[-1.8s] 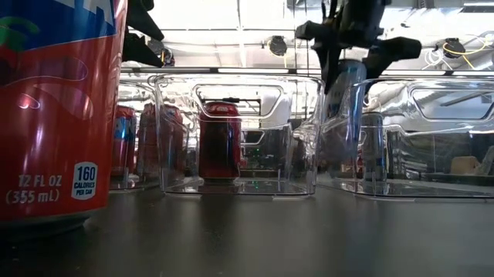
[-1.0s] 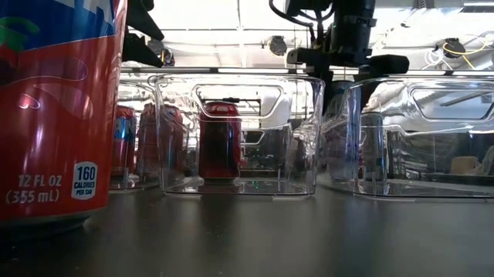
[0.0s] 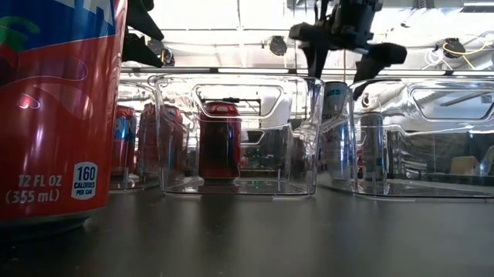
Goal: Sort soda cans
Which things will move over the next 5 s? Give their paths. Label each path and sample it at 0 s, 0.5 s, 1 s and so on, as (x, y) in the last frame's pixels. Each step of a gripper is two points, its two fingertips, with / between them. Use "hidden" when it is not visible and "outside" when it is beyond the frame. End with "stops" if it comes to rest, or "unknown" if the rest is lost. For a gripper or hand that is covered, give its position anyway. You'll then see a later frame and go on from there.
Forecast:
slim white Celsius can: (372, 145) (372, 145) (372, 145) (372, 145) (372, 145) (373, 132) (373, 118) (373, 80) (374, 43) (385, 79) (382, 116)
robot's right gripper: (310, 94)/(347, 103) (325, 56)/(357, 69) (354, 74)/(385, 78) (353, 104)/(382, 109) (353, 121)/(381, 124) (355, 134)/(378, 135) (362, 127)/(383, 128) (362, 56)/(383, 60) (358, 21)/(382, 31) (371, 63)/(398, 67) (357, 101)/(386, 108)

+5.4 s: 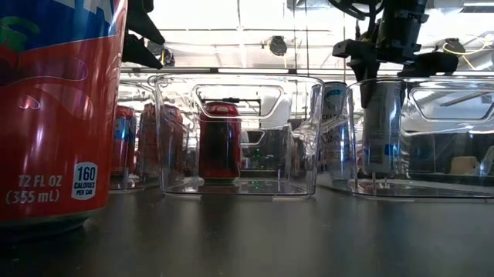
robot's right gripper: (360, 108)/(390, 113) (360, 108)/(389, 114) (359, 116)/(387, 119) (356, 114)/(391, 119) (351, 64)/(385, 74) (397, 13)/(452, 32) outside outside outside outside outside

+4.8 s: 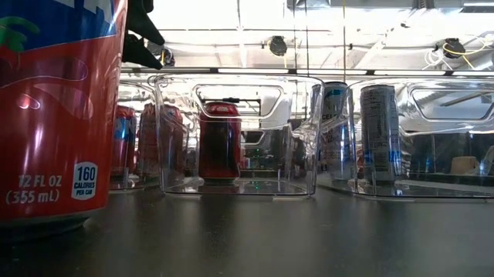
slim white Celsius can: hidden hidden hidden hidden (430, 6) (331, 6) (367, 33) (403, 61) (411, 89) (405, 114) (401, 124)
robot's right gripper: outside outside outside outside outside outside outside (414, 34)/(452, 40) (397, 65)/(431, 66) (390, 91)/(424, 91) (384, 93)/(422, 94)

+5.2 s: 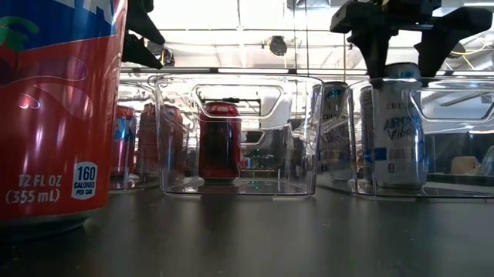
robot's right gripper: (375, 91)/(418, 94) (375, 91)/(418, 94) (386, 69)/(427, 77) outside/(468, 23) outside outside outside outside outside outside outside

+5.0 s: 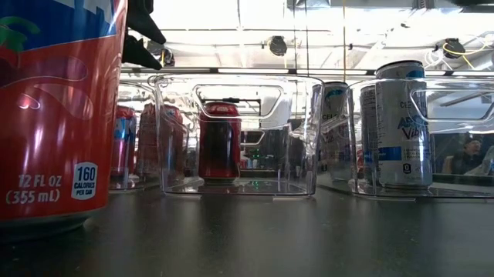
dark red soda can: hidden (269, 0) (265, 40) (260, 91) (259, 122) (259, 142) stops
robot's right gripper: outside outside (269, 19)/(289, 37) (257, 75)/(274, 86) (255, 111)/(270, 116) (253, 131)/(269, 134) (257, 134)/(277, 136) (254, 119)/(276, 124) (264, 43)/(292, 60) outside outside/(365, 6)

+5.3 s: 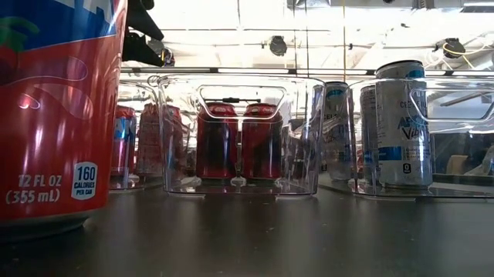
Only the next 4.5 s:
robot's right gripper: (382, 1)/(383, 2) (435, 54)/(435, 54) (417, 81)/(417, 81) (410, 105)/(410, 105) (414, 106)/(414, 106) (415, 83)/(415, 83) (406, 79)/(406, 80) (401, 69)/(401, 69) (399, 72)/(398, 72) (398, 73)/(398, 74)

